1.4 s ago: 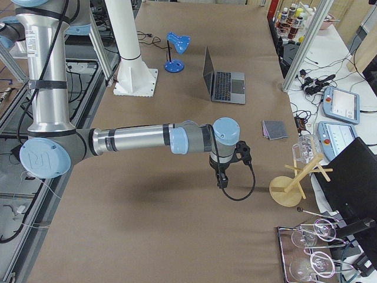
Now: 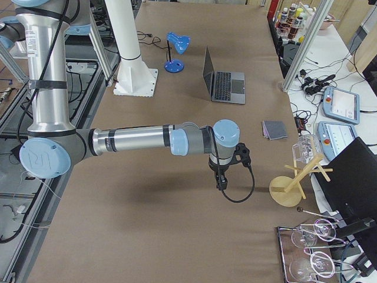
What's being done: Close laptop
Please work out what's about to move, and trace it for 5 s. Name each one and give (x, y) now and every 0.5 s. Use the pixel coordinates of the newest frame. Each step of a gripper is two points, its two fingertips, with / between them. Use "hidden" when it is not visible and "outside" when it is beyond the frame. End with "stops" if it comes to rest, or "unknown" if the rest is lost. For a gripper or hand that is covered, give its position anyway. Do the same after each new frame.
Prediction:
left gripper: (221, 190)/(221, 188) (221, 190)/(221, 188) (221, 190)/(221, 187) (220, 190)/(220, 187) (220, 186)/(220, 184) (218, 172)/(218, 170) (208, 132)/(208, 129) (195, 104)/(195, 102) (185, 80)/(185, 78) (190, 79)/(190, 77) (195, 78)/(195, 76)
right gripper: outside outside outside outside outside outside outside outside (201, 31)/(201, 30) (199, 40)/(199, 38) (198, 48)/(198, 46)

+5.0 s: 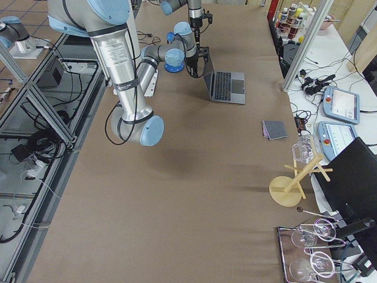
left gripper: (195, 78)/(195, 76) (199, 77)/(199, 75) (206, 75)/(206, 74) (216, 75)/(216, 73) (228, 80)/(228, 78) (239, 85)/(239, 83) (242, 94)/(242, 93) (245, 99)/(245, 98) (248, 105)/(248, 103) (240, 128)/(240, 126) (229, 154)/(229, 152)
right gripper: (198, 48)/(198, 47) (199, 48)/(199, 47) (202, 47)/(202, 45) (209, 47)/(209, 45) (222, 53)/(222, 51) (234, 60)/(234, 58) (237, 68)/(237, 66) (237, 53)/(237, 52) (236, 39)/(236, 37) outside outside

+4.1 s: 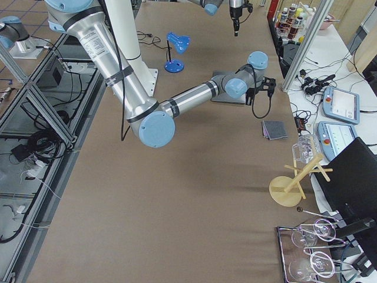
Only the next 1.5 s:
left gripper: (249, 106)/(249, 104) (238, 132)/(238, 130) (227, 159)/(227, 157) (216, 186)/(216, 184)

